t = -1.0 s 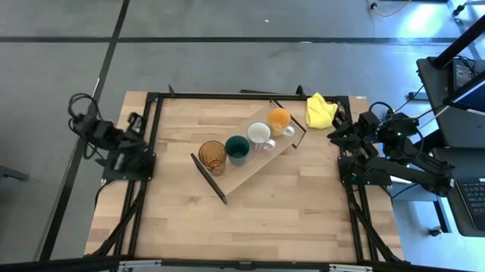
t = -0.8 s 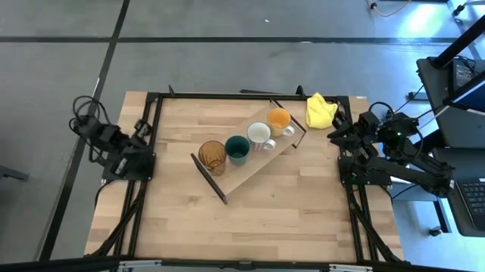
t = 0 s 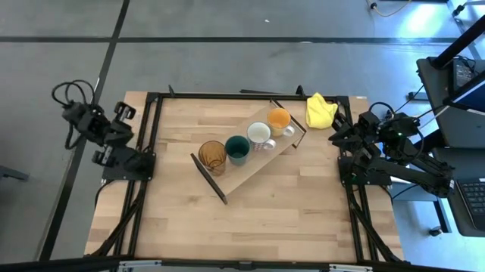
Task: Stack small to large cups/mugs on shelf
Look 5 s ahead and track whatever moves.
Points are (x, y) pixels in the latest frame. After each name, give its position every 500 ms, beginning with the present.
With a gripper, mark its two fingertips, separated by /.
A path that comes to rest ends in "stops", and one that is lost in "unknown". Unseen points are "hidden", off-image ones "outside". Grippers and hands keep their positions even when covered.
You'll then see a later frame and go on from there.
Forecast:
robot's left gripper: (136, 137)/(136, 137) (149, 133)/(149, 133) (125, 113)/(125, 113) (117, 89)/(117, 89) (121, 100)/(121, 100) (152, 109)/(152, 109) (165, 112)/(165, 112) (178, 120)/(178, 120) (189, 128)/(189, 128) stops
robot's right gripper: (333, 142)/(329, 139) (333, 142)/(330, 139) (334, 143)/(330, 140) (337, 144)/(333, 140) (337, 143)/(334, 140) (337, 142)/(333, 139) (337, 142)/(333, 139) (335, 143)/(331, 140) (318, 147)/(316, 144) (317, 151)/(314, 148) (306, 157)/(304, 155)

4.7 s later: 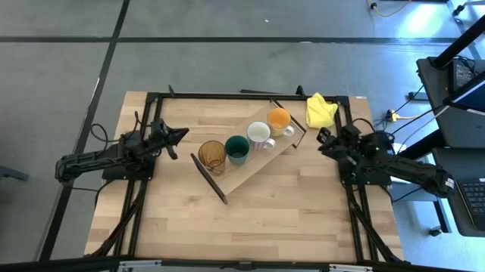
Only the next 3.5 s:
robot's right gripper: (323, 152)/(319, 149) (303, 163)/(301, 161) stops

